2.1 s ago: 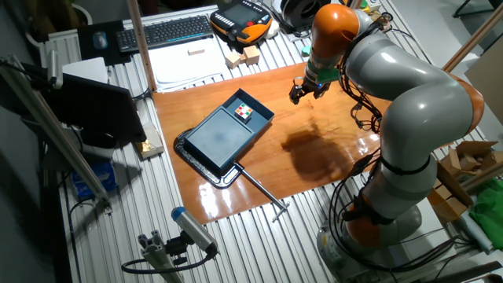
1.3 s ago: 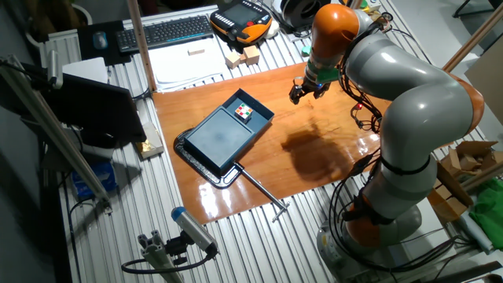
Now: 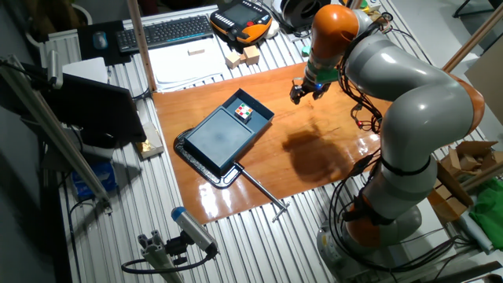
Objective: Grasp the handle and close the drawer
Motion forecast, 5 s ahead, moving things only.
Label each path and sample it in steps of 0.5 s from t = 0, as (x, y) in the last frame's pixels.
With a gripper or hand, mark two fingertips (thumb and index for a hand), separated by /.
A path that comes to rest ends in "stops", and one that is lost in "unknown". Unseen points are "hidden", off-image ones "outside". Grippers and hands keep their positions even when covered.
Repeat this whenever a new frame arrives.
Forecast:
gripper: (294, 102)/(314, 97) (297, 102)/(308, 101) (298, 103)/(299, 103) (294, 104)/(294, 104) (291, 105)/(291, 105) (289, 105)/(289, 105) stops

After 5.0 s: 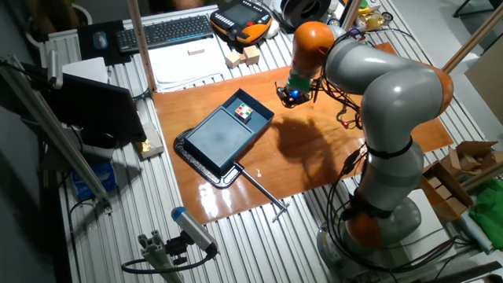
gripper: (287, 106)/(287, 106) (283, 104)/(283, 104) (279, 103)/(279, 103) (275, 102)/(275, 102) (271, 102)/(271, 102) (270, 102)/(270, 102) (270, 102)/(270, 102) (269, 102)/(269, 102) (264, 99)/(269, 102) (260, 96)/(268, 102) (256, 96)/(264, 102)

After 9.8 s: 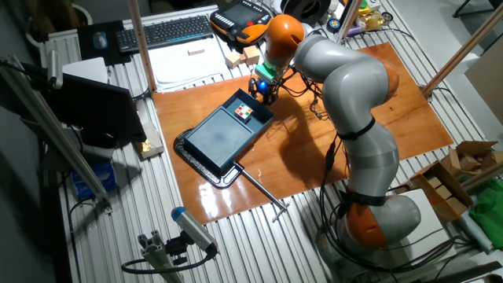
dark blue drawer: (239, 123) (239, 123) (237, 124) (235, 126) (234, 126) (233, 128) stops
Rubik's cube: (244, 113) (244, 113) (242, 114) (240, 115) (239, 116) (238, 117) stops
gripper: (252, 101)/(259, 106) (252, 101)/(259, 106) (252, 101)/(258, 106) (249, 103)/(256, 108) (248, 104)/(255, 109) (247, 105)/(254, 110) (246, 105)/(253, 111) stops

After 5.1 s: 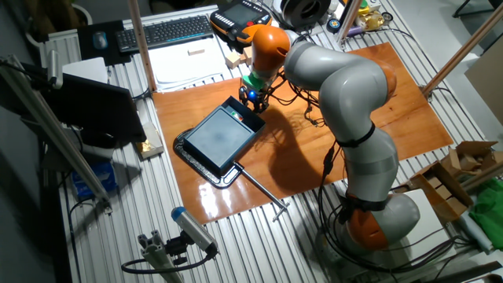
dark blue drawer: (230, 130) (230, 130) (230, 130) (229, 130) (229, 131) (227, 132) (225, 134) (223, 136) (221, 137) stops
gripper: (245, 108)/(252, 113) (245, 108)/(252, 113) (245, 108)/(252, 113) (244, 108)/(251, 113) (243, 108)/(250, 114) (242, 109)/(249, 114) (240, 110)/(247, 116) (238, 112)/(245, 118) (237, 114)/(244, 119) stops

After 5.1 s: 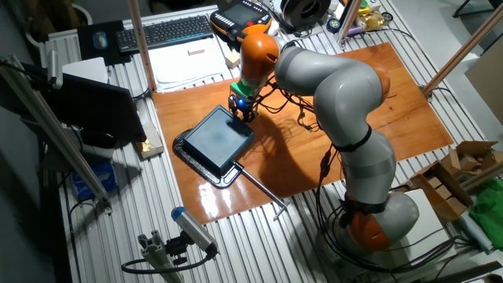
human hand: outside outside outside outside outside outside (195, 2)/(193, 6) (186, 5)/(184, 11) (172, 10)/(170, 18) (163, 13)/(160, 20) (164, 13)/(161, 20)
gripper: (234, 117)/(241, 122) (233, 118)/(240, 124) (233, 118)/(240, 124) (232, 116)/(242, 124) (234, 109)/(248, 121) (246, 104)/(257, 111) (253, 106)/(257, 108) (253, 107)/(253, 107) (252, 107)/(253, 107) (253, 107)/(253, 107) (259, 103)/(259, 103)

